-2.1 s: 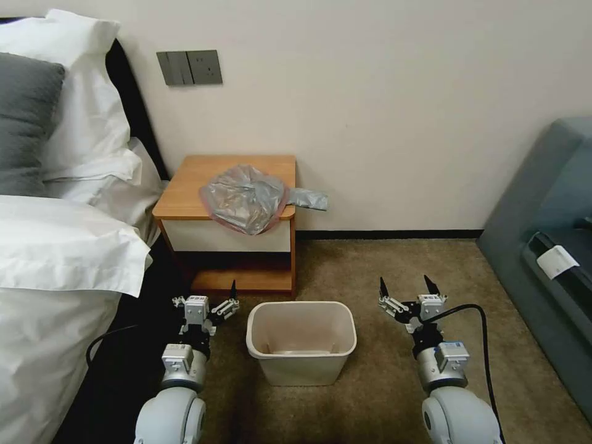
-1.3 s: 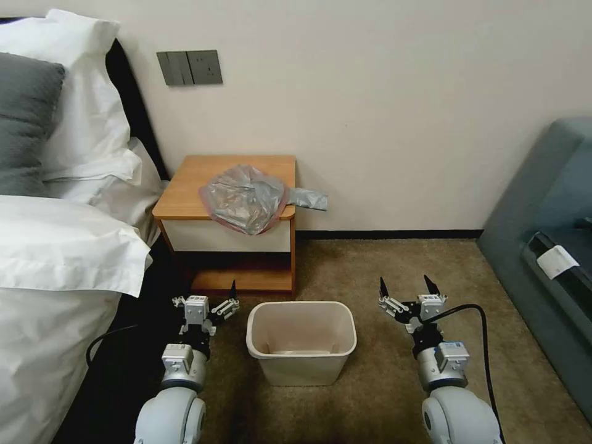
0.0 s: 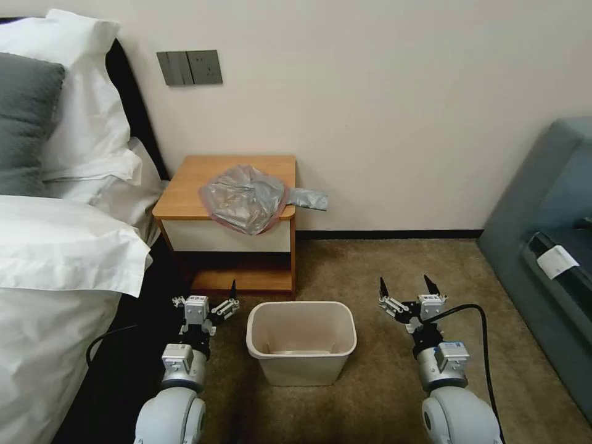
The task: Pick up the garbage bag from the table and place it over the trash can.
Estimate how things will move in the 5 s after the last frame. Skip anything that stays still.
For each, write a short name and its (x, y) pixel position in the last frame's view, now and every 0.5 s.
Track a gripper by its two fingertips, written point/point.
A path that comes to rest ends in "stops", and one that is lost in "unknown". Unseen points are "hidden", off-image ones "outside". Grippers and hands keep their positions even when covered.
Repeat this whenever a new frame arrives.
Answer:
gray garbage bag: (253, 199) (253, 199) (253, 199) (253, 199) (253, 199) (253, 199) (253, 199) (251, 203) (248, 207) (244, 231) (253, 282)
robot's left gripper: (192, 279)/(234, 280) (192, 279)/(234, 280) (113, 272)/(167, 265) (131, 282)/(182, 277) (151, 281)/(200, 279) (149, 274)/(199, 272) (149, 273)/(199, 271) (153, 273)/(203, 273) (159, 275)/(208, 275) (157, 273)/(206, 274) (148, 276)/(198, 276)
robot's right gripper: (425, 278)/(382, 280) (425, 278)/(382, 280) (423, 253)/(373, 250) (412, 254)/(366, 254) (398, 255)/(356, 251) (343, 237)/(335, 212) (319, 225)/(317, 198) (318, 212)/(315, 196) (315, 200)/(314, 198) (314, 221)/(314, 221) (307, 266)/(307, 265)

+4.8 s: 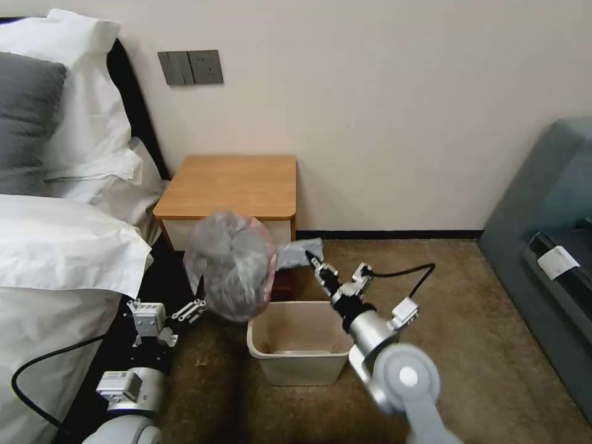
gray garbage bag: (240, 264) (272, 309) (262, 330) (265, 328) (267, 326) (259, 322) (256, 322) (256, 323) (257, 323) (263, 326) (271, 330)
robot's left gripper: (153, 276)/(202, 276) (145, 276)/(196, 275) (145, 278)/(195, 278) (148, 281)/(197, 280) (149, 282)/(197, 281) (150, 280)/(199, 280) (201, 282)/(246, 288) (213, 298)/(254, 301) (209, 300)/(249, 299) (219, 307)/(257, 306) (226, 317)/(264, 317)
robot's right gripper: (307, 254)/(307, 254) (316, 285)/(316, 285) (321, 310)/(321, 310) (331, 320)/(331, 319) (348, 316)/(330, 311) (366, 315)/(331, 309) (373, 296)/(337, 288) (378, 305)/(344, 292) (376, 310)/(342, 297) stops

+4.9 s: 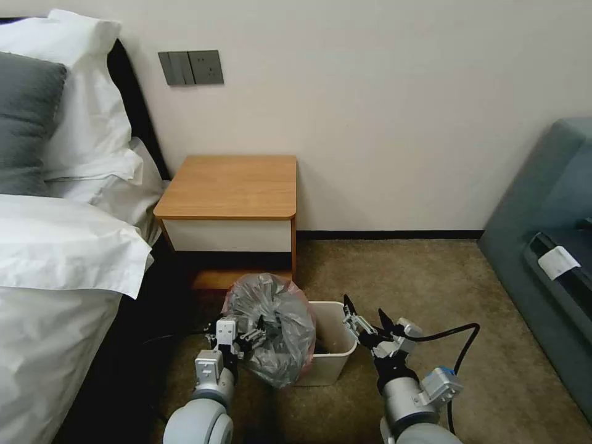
gray garbage bag: (270, 329) (277, 330) (277, 335) (265, 321) (252, 303) (254, 303) (256, 303) (258, 295) (260, 290) (257, 290) (247, 285)
beige trash can: (302, 341) (302, 341) (302, 344) (292, 325) (283, 304) (285, 303) (288, 302) (287, 299) (270, 300) (261, 298) (247, 286)
robot's left gripper: (223, 315)/(262, 315) (232, 320)/(266, 321) (249, 325)/(258, 325) (239, 300)/(242, 299) (223, 275)/(227, 275) (229, 270)/(232, 271) (230, 270)/(234, 271) (225, 272)/(229, 273) (204, 268)/(207, 268) (193, 261)/(196, 261) (184, 257)/(187, 257)
robot's right gripper: (380, 312)/(346, 298) (380, 314)/(347, 299) (378, 313)/(346, 298) (375, 276)/(340, 266) (316, 263)/(280, 287) (294, 257)/(269, 276) (286, 259)/(279, 263) (300, 248)/(300, 248) (326, 245)/(326, 245) (334, 265)/(334, 265) (323, 272)/(323, 272)

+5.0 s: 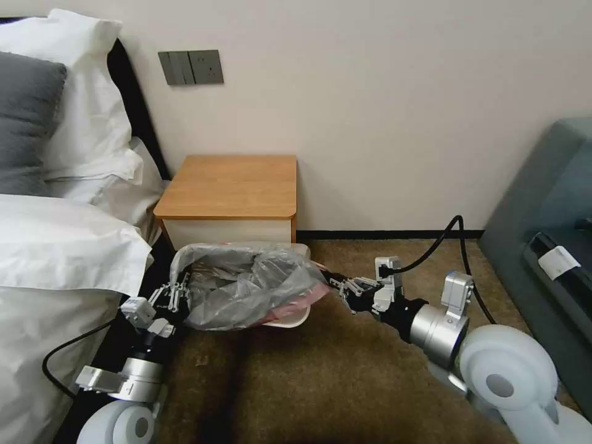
gray garbage bag: (247, 285) (244, 278) (240, 271) (238, 265) (241, 265) (244, 265) (246, 264) (243, 264) (239, 266) (236, 264) (235, 260)
beige trash can: (247, 286) (244, 279) (240, 271) (238, 265) (242, 265) (246, 265) (246, 263) (244, 262) (240, 262) (236, 260) (234, 257)
robot's left gripper: (184, 257)/(187, 257) (173, 258)/(176, 257) (169, 256)/(172, 256) (172, 250)/(176, 250) (174, 248)/(178, 248) (173, 244)/(177, 243) (175, 244)/(178, 244) (173, 243)/(177, 243) (168, 246)/(172, 245) (164, 243)/(168, 243) (164, 243)/(167, 242)
robot's right gripper: (323, 272)/(323, 272) (341, 261)/(327, 262) (291, 283)/(275, 259) (289, 293)/(262, 269) (292, 296)/(264, 271) (294, 292)/(266, 267) (284, 281)/(267, 266) (278, 278)/(275, 276) (281, 291)/(281, 291) (281, 300)/(281, 300) (295, 288)/(295, 288)

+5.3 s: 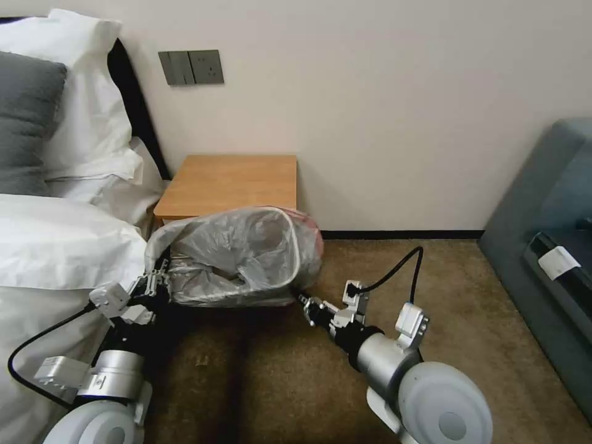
gray garbage bag: (235, 258) (216, 256) (220, 260) (223, 258) (224, 258) (223, 259) (220, 260) (216, 260) (218, 263) (222, 267) (225, 270)
beige trash can: (233, 256) (212, 255) (216, 260) (222, 258) (225, 259) (224, 260) (222, 260) (220, 261) (222, 264) (226, 268) (230, 272)
robot's left gripper: (164, 247)/(166, 246) (144, 252)/(147, 251) (149, 248)/(151, 247) (154, 245)/(156, 244) (156, 244)/(159, 243) (161, 245)/(164, 244) (169, 245)/(171, 245) (151, 252)/(153, 251) (165, 256)/(168, 255) (172, 254)/(176, 253) (170, 252)/(173, 252)
robot's right gripper: (295, 291)/(295, 291) (316, 277)/(297, 281) (326, 232)/(305, 223) (305, 231)/(292, 221) (298, 225)/(294, 221) (306, 218)/(306, 218) (310, 228)/(310, 228) (329, 236)/(316, 231) (264, 235)/(233, 284) (216, 271)/(212, 295) (201, 274)/(201, 275)

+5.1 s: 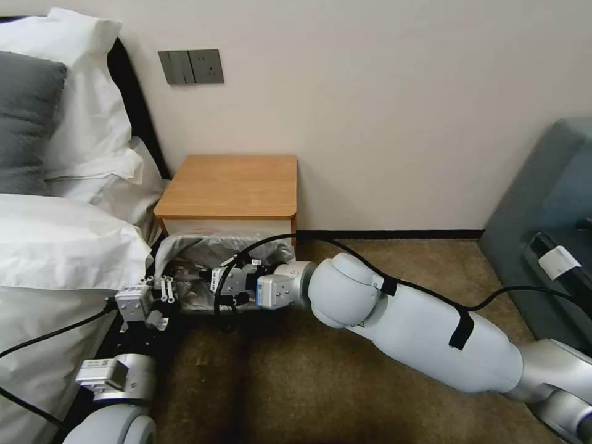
gray garbage bag: (226, 271) (226, 268) (240, 270) (245, 273) (248, 275) (247, 278) (237, 281) (237, 295) (265, 324) (292, 352) (296, 356)
beige trash can: (230, 273) (230, 270) (243, 272) (249, 275) (252, 277) (251, 280) (240, 283) (240, 297) (268, 326) (294, 354) (299, 358)
robot's left gripper: (165, 251)/(169, 251) (166, 247)/(170, 247) (179, 247)/(183, 247) (183, 246)/(187, 246) (188, 248)/(192, 248) (186, 253)/(190, 253) (174, 264)/(178, 263) (176, 283)/(179, 283) (212, 310)/(215, 310) (240, 334)/(243, 334) (245, 342)/(248, 341)
robot's right gripper: (201, 274)/(201, 275) (209, 267)/(209, 267) (223, 265)/(223, 265) (229, 267)/(229, 267) (234, 263)/(234, 263) (228, 265)/(228, 266) (218, 276)/(218, 276) (252, 247)/(250, 248) (384, 244)/(355, 251) (424, 255)/(369, 262) (424, 257)/(370, 265)

